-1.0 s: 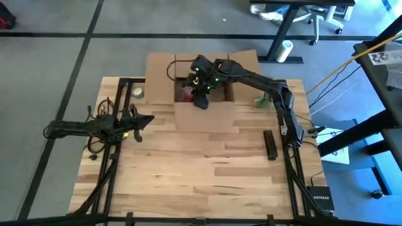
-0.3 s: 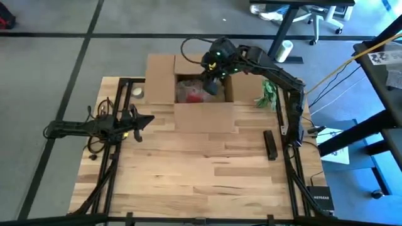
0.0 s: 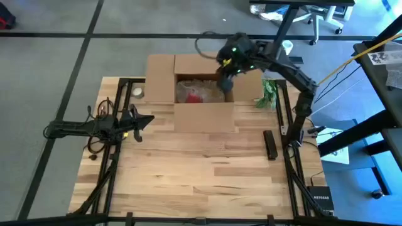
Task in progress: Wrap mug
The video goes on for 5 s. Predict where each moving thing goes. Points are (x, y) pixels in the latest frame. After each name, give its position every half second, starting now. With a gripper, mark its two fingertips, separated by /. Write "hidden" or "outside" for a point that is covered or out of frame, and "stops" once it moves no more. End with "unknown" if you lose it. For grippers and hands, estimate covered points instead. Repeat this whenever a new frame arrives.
right gripper: (216, 71)/(217, 73) (235, 82)/(236, 83) (251, 110)/(252, 112) (246, 117)/(247, 118) (249, 114)/(249, 115) stops

